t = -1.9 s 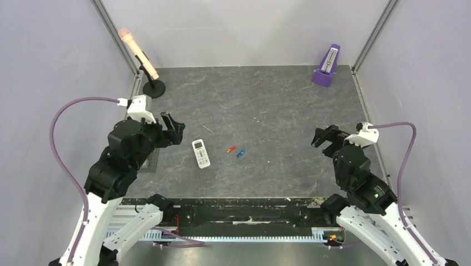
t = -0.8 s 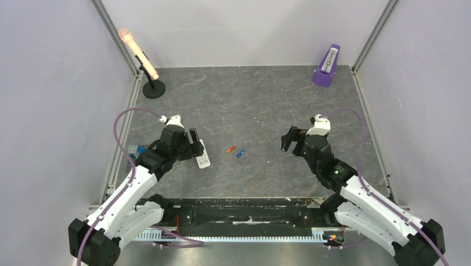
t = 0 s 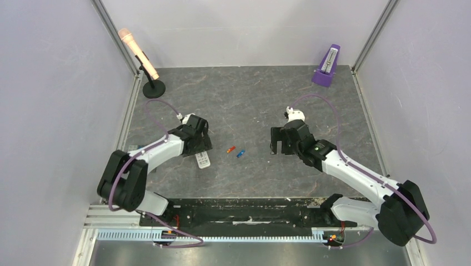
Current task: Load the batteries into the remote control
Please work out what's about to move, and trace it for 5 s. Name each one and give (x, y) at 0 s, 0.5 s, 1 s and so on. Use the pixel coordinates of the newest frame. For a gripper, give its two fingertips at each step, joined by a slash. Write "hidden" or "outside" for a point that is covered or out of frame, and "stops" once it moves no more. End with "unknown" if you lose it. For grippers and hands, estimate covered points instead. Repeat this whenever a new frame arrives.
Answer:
white remote control: (201, 154) (201, 154) (220, 130) (234, 109) (237, 108) (238, 108) (235, 111) (233, 114) stops
robot's left gripper: (192, 152)/(208, 147) (197, 150)/(204, 147) (218, 126)/(226, 122) (235, 102)/(240, 100) (240, 100)/(242, 99) (240, 100)/(243, 100) (228, 103)/(238, 100) (228, 111)/(237, 108) (232, 111)/(234, 111) (228, 107)/(230, 107) (228, 109)/(230, 109)
robot's right gripper: (272, 145)/(293, 143) (268, 151)/(288, 149) (248, 145)/(264, 142) (232, 130)/(238, 125) (229, 122)/(230, 120) (228, 122)/(230, 119) (228, 123)/(236, 118) (232, 130)/(241, 122) (231, 132)/(244, 119) (240, 126)/(254, 122) (238, 122)/(243, 124)

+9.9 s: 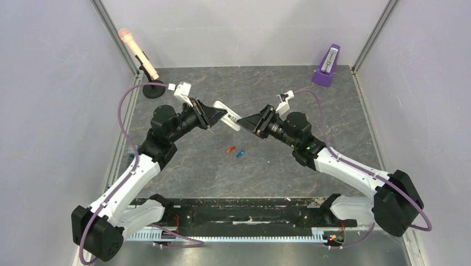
white remote control: (227, 115) (227, 112) (227, 111) (227, 110) (227, 113) (229, 117) (229, 123) stops
white battery cover: (233, 120) (233, 117) (233, 116) (233, 115) (233, 118) (233, 122) (234, 129) stops
robot's left gripper: (224, 110)/(227, 110) (224, 108)/(226, 108) (224, 104)/(226, 104) (225, 105)/(227, 105) (226, 109)/(229, 109) (226, 110)/(229, 110) (227, 122)/(230, 122) stops
robot's right gripper: (238, 121)/(241, 123) (238, 119)/(240, 121) (238, 115)/(239, 117) (237, 116)/(238, 118) (237, 120)/(238, 122) (237, 122)/(237, 124) (235, 121)/(235, 123) (239, 130)/(241, 134) stops

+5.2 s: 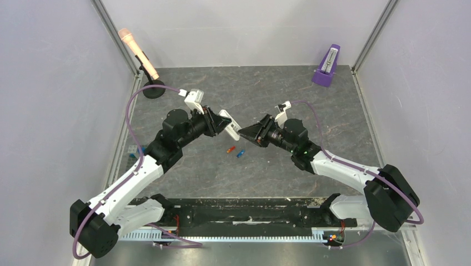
robot's right gripper: (239, 131)/(241, 133) (239, 131)/(241, 133) (239, 131)/(240, 133) (239, 129)/(240, 131) (240, 123)/(240, 124) (240, 122)/(240, 123) (236, 123)/(236, 124) (237, 126)/(237, 129) (237, 132)/(242, 137) (235, 133)/(240, 138) (235, 134)/(238, 137)

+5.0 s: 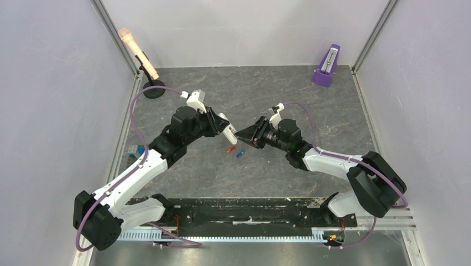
white remote control: (227, 129) (226, 126) (222, 128) (220, 134) (224, 136) (226, 135) (210, 132) (197, 132) (191, 133) stops
white battery cover: (232, 134) (230, 131) (235, 136) (248, 149) stops
robot's left gripper: (225, 122)/(228, 122) (224, 120)/(227, 120) (221, 123)/(224, 123) (218, 128)/(221, 128) (224, 130)/(227, 130) (228, 128)/(231, 129) (205, 125)/(208, 125) (193, 127)/(196, 127) (187, 127)/(191, 126) stops
robot's right gripper: (235, 134)/(238, 137) (236, 133)/(237, 135) (237, 134)/(239, 136) (246, 130)/(249, 132) (246, 143)/(254, 145) (246, 146)/(255, 144) (236, 144)/(245, 144) (235, 148)/(245, 147) (229, 140)/(238, 140) (230, 146)/(236, 148) (232, 145)/(236, 147)

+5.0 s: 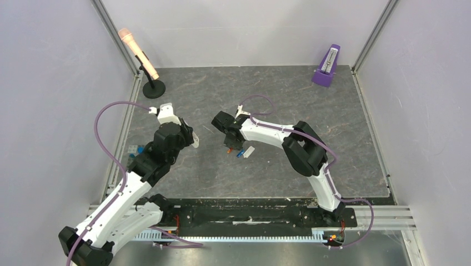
white remote control: (191, 134) (200, 139) (213, 142) (235, 138) (237, 140) (237, 140) (235, 142) (234, 143) (232, 142) (232, 139) (233, 135)
red battery: (231, 149) hidden hidden (244, 135) (241, 140) (241, 142) (239, 143) (238, 143) (236, 141) (234, 139) (235, 137)
robot's left gripper: (187, 129)/(191, 128) (183, 128)/(186, 127) (210, 137)/(214, 136) (231, 128)/(234, 127) (234, 131)/(236, 130) (233, 132)/(235, 130) (231, 134)/(233, 132) (230, 134)/(232, 132) (229, 134)/(231, 132) (228, 132)/(230, 130) (227, 127)/(229, 126)
robot's right gripper: (232, 146)/(236, 147) (234, 146)/(235, 146) (250, 129)/(251, 129) (242, 135)/(242, 135) (239, 134)/(239, 134) (239, 139)/(239, 139) (238, 142)/(238, 140) (236, 142)/(238, 139) (236, 147)/(241, 140) (235, 148)/(247, 136) (235, 131)/(246, 137)

